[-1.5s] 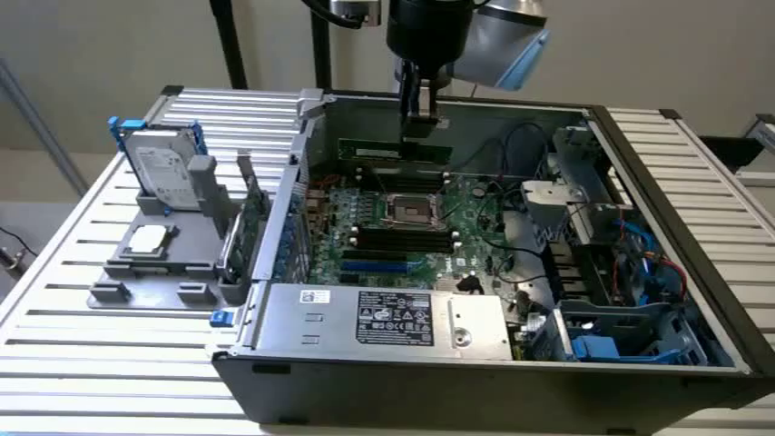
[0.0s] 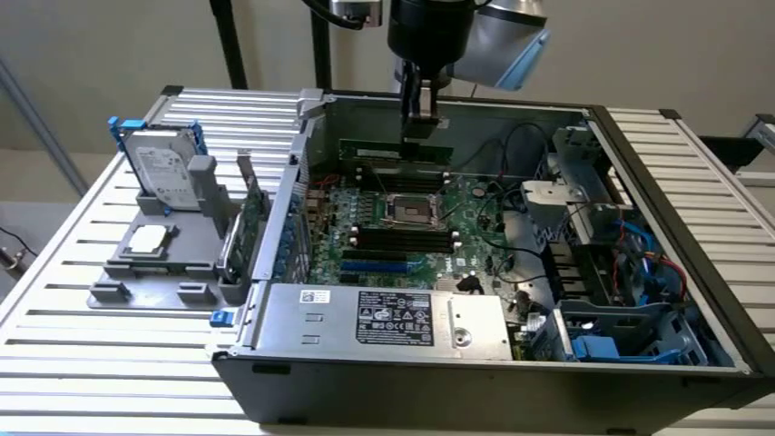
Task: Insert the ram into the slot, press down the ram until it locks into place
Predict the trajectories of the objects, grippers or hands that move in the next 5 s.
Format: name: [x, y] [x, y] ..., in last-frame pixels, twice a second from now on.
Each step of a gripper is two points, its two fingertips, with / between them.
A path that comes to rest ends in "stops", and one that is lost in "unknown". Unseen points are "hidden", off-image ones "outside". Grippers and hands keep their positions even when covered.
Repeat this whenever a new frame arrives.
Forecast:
green RAM stick: [396, 154] [399, 163] [403, 171] [406, 180] [409, 188] [411, 196] [411, 201] [411, 206] [411, 211] [411, 216] [411, 220]
black robot gripper: [411, 150]/[411, 145] [413, 159]/[413, 154] [416, 168]/[416, 163] [419, 177]/[419, 173] [421, 186]/[421, 181] [423, 193]/[423, 188] [423, 198]/[423, 193] [423, 203]/[423, 199] [422, 209]/[422, 204] [421, 214]/[421, 209] [421, 219]/[421, 214]

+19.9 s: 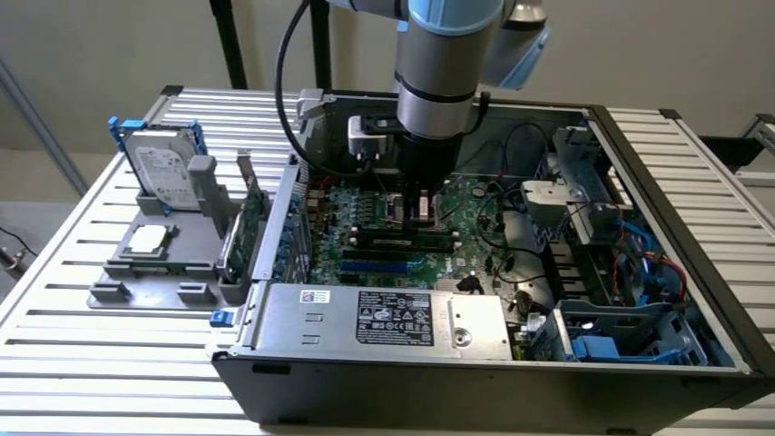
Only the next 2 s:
black robot gripper: [408, 236]/[408, 233] [409, 232]/[409, 228] [409, 228]/[409, 224] [410, 224]/[410, 220] [411, 220]/[411, 217]

